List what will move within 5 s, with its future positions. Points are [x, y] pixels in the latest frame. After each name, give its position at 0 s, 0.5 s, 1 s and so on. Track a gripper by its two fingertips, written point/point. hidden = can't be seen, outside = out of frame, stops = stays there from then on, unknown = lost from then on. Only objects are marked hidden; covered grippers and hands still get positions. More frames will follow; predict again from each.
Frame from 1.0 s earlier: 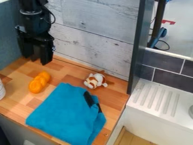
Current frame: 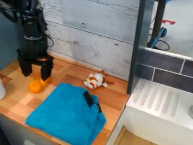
orange toy bread loaf: [40, 82] [40, 82] [39, 83] [42, 65] [52, 59] [65, 63] [66, 67] [65, 70] [63, 71] stops
black robot gripper: [27, 75]/[45, 80] [29, 83]/[47, 87] [30, 86]/[46, 88] [34, 70]/[51, 70] [46, 67]/[63, 59] [61, 72]/[75, 63] [62, 75]/[75, 66] [61, 78]/[73, 67] [45, 74]/[60, 64] [14, 68]/[37, 64] [6, 62]/[28, 62]

